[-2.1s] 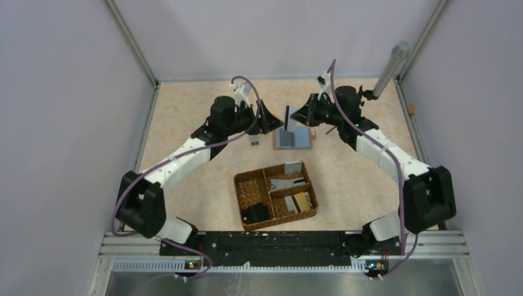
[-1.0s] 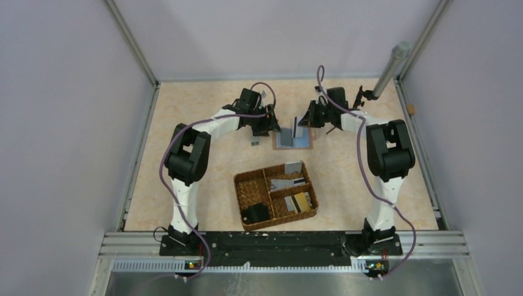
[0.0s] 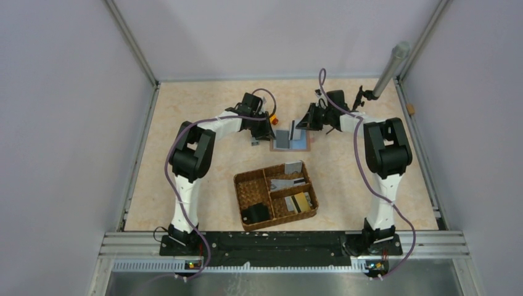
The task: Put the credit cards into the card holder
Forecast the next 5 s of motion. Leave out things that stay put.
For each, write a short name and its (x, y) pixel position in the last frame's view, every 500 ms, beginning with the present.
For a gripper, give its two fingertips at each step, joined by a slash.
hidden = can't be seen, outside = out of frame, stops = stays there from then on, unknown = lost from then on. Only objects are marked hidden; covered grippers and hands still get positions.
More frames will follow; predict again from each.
grey card with black stripe: (296, 130) (294, 134) (293, 138) (293, 139) (292, 139) (290, 139) (289, 139) (289, 140) (287, 140) (283, 139) (282, 140)
robot's right gripper: (297, 127)/(297, 127) (297, 132)/(297, 132) (295, 136)/(295, 136) (294, 138)/(294, 138) (294, 139)/(294, 139) (290, 139)/(291, 139) (287, 136)/(292, 138) (291, 136)/(299, 137) (288, 138)/(293, 139) (283, 136)/(288, 137) (282, 133)/(287, 135)

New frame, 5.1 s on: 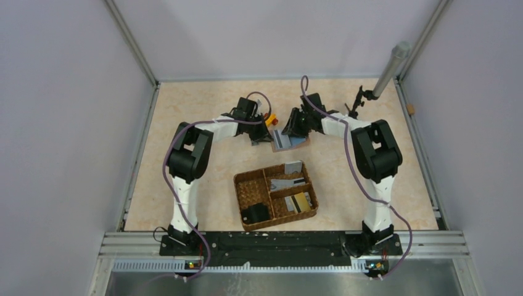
silver credit card: (293, 168) (293, 168) (293, 168) (293, 168) (293, 168) (292, 168) (291, 167) (290, 165) (287, 163) (279, 168) (278, 146)
robot's left gripper: (272, 140)/(273, 140) (268, 138)/(273, 136) (260, 129)/(273, 126) (252, 135)/(266, 130) (250, 135)/(264, 130) (248, 136)/(262, 131) (249, 139)/(262, 134) (249, 142)/(263, 139) (255, 145)/(265, 148) (273, 168)/(277, 173) (278, 155)/(278, 155)
robot's right gripper: (282, 134)/(287, 136) (277, 130)/(288, 132) (288, 139)/(301, 132) (292, 169)/(303, 157) (294, 173)/(304, 161) (298, 162)/(304, 155) (300, 158)/(301, 156) (299, 161)/(299, 161) (297, 160)/(297, 160) (287, 169)/(287, 169) (293, 146)/(303, 139)

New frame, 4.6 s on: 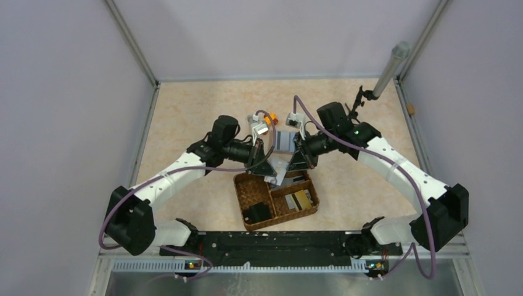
brown leather card holder: (288, 142) (288, 142) (288, 142) (288, 142) (288, 142) (288, 142) (288, 142) (288, 142) (288, 142) (288, 142) (302, 144)
grey card with black stripe: (282, 141) (282, 141) (282, 141) (282, 141) (282, 141) (282, 141) (282, 141) (282, 141) (282, 141) (282, 141) (294, 143)
silver credit card: (277, 171) (278, 137) (283, 123) (284, 130) (287, 130) (287, 134) (286, 136) (286, 136) (285, 137) (285, 137) (296, 140)
robot's left gripper: (276, 173)/(276, 174) (278, 141)/(278, 141) (284, 125)/(284, 125) (285, 131)/(285, 131) (289, 131)/(289, 131) (288, 135)/(288, 135) (287, 136)/(287, 136) (288, 137)/(288, 137) (287, 138)/(287, 138) (288, 138)/(288, 138) (299, 138)/(299, 138)
robot's right gripper: (287, 169)/(287, 169) (298, 136)/(311, 132) (303, 133)/(317, 132) (312, 136)/(313, 136) (319, 134)/(319, 134) (309, 134)/(321, 134) (312, 135)/(316, 135) (310, 139)/(319, 139) (303, 140)/(315, 140) (315, 141)/(315, 141) (332, 143)/(332, 143)

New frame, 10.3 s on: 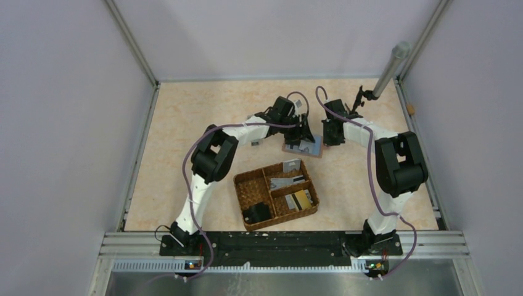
silver credit card: (307, 146) (315, 147) (316, 147) (317, 147) (320, 148) (320, 147) hidden hidden hidden hidden hidden
robot's left gripper: (304, 144)/(315, 142) (311, 148)/(323, 145) (307, 147)/(321, 145) (312, 145)/(324, 144) (312, 149)/(327, 149) (298, 134)/(315, 132) (275, 139)/(289, 133) (271, 141)/(285, 135) (286, 130)/(300, 125) (288, 139)/(298, 136) (290, 142)/(294, 141)
robot's right gripper: (329, 145)/(329, 145) (330, 144)/(330, 144) (331, 144)/(331, 144) (331, 144)/(331, 144) (333, 144)/(333, 144) (335, 138)/(335, 138) (302, 131)/(302, 131) (287, 134)/(300, 134) (313, 133)/(324, 136) (312, 145)/(320, 148) (308, 147)/(312, 150)

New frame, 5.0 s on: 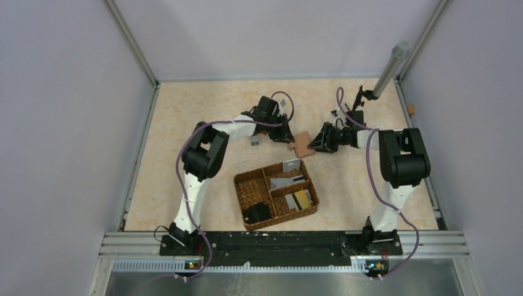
brown leather card holder: (303, 144) (302, 140) (300, 118) (289, 116) (277, 119) (271, 129) (273, 130) (273, 138) (270, 147) (279, 141) (280, 140)
robot's left gripper: (290, 142)/(294, 141) (288, 140)/(295, 139) (277, 99)/(294, 96) (283, 111)/(299, 105) (287, 116)/(289, 115) (273, 124)/(274, 123) (275, 124)/(276, 124) (277, 132)/(278, 133) (276, 130)/(281, 131) (259, 127)/(272, 132) (277, 150)/(283, 152)
robot's right gripper: (308, 147)/(311, 150) (306, 145)/(307, 146) (302, 120)/(302, 119) (294, 118)/(294, 118) (285, 125)/(287, 124) (286, 125)/(304, 118) (283, 141)/(291, 136) (267, 146)/(274, 140) (268, 144)/(269, 144) (279, 138)/(280, 138) (280, 137)/(280, 136)

